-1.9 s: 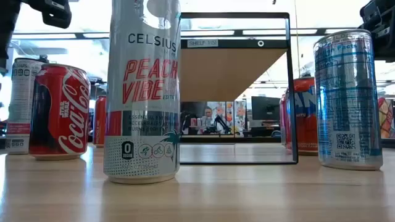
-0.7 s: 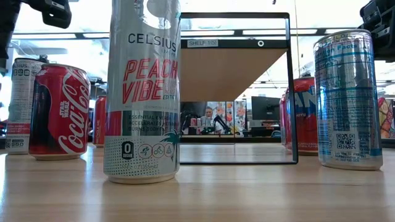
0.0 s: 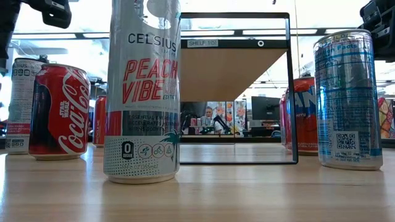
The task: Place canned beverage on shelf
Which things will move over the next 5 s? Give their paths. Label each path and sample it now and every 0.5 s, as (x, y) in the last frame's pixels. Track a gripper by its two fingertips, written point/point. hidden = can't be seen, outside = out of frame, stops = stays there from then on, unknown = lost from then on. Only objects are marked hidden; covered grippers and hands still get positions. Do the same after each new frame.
robot's left gripper: outside outside outside outside (112, 18)/(107, 1) (117, 22)/(114, 5) (130, 32)/(133, 26) (124, 49)/(128, 48) (121, 52)/(127, 51) (121, 60)/(128, 55) (114, 61)/(123, 58)
robot's right gripper: (312, 58)/(312, 58) (312, 57)/(312, 57) (312, 39)/(312, 39) (306, 14)/(306, 14) (287, 7)/(287, 7) (285, 13)/(285, 13) stops

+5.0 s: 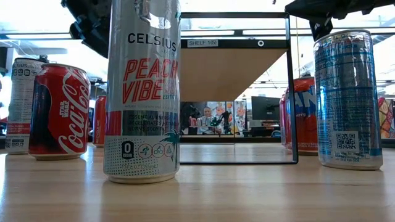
robot's left gripper: (114, 61)/(123, 58) (109, 71)/(123, 69) (104, 79)/(119, 80) (102, 86)/(117, 89) (105, 86)/(120, 89) (104, 93)/(120, 95) (105, 93)/(121, 96) (105, 100)/(120, 104) (106, 102)/(121, 106) stops

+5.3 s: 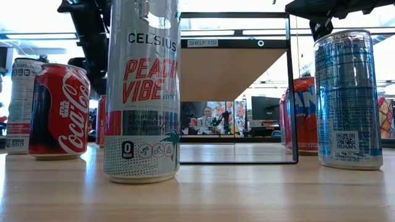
robot's left gripper: (110, 99)/(120, 101) (110, 95)/(121, 97) (121, 77)/(130, 77) (120, 77)/(124, 77) (117, 92)/(124, 93) (115, 98)/(123, 100) (121, 88)/(128, 90) (118, 98)/(127, 100) (119, 107)/(128, 109) (122, 110)/(130, 113) (123, 107)/(131, 109)

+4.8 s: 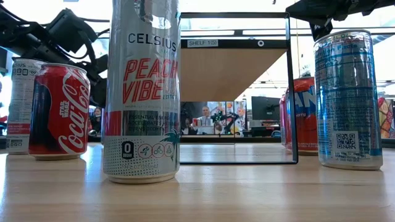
red soda can: (116, 121) hidden hidden hidden hidden hidden (182, 39) (180, 43) (179, 47) (177, 51) (177, 53)
robot's left gripper: (121, 109)/(130, 111) (126, 102)/(134, 103) (130, 74)/(139, 73) (142, 45)/(151, 40) (159, 40)/(168, 36) (178, 39)/(188, 36) (186, 44)/(196, 41) (185, 49)/(195, 47) (182, 53)/(194, 50) (181, 55)/(193, 52) (181, 56)/(194, 53)

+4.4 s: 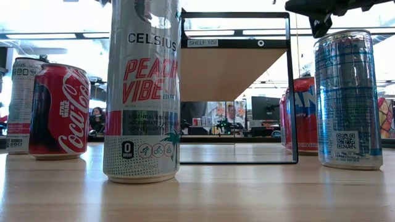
robot's left gripper: (182, 55)/(193, 52) (181, 57)/(194, 53) (179, 51)/(191, 46) (174, 27)/(184, 19) (171, 17)/(177, 7) (165, 28)/(167, 23) (180, 45)/(180, 45) (184, 49)/(184, 49) (186, 56)/(186, 56) (186, 55)/(186, 55) (188, 39)/(188, 39)
robot's right gripper: (284, 8)/(284, 9) (284, 8)/(284, 9) (284, 8)/(284, 8) (283, 2)/(283, 2) outside outside outside outside stops

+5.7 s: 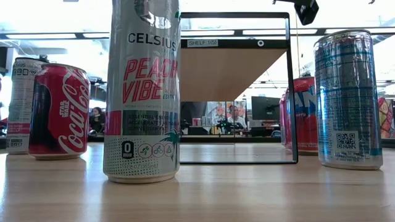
robot's left gripper: (180, 20)/(180, 20) (176, 22)/(176, 22) (173, 29)/(173, 29) (171, 28)/(171, 28) (164, 29)/(164, 29) (169, 38)/(169, 38) (171, 36)/(171, 36) (173, 46)/(173, 46) (182, 54)/(182, 54) (184, 59)/(184, 59) (185, 65)/(185, 65)
robot's right gripper: outside outside outside (237, 11)/(237, 11) (215, 34)/(215, 34) (195, 41)/(195, 41) (188, 48)/(188, 48) (192, 53)/(192, 54) (201, 51)/(201, 51) (216, 42)/(216, 42) (218, 46)/(218, 46)

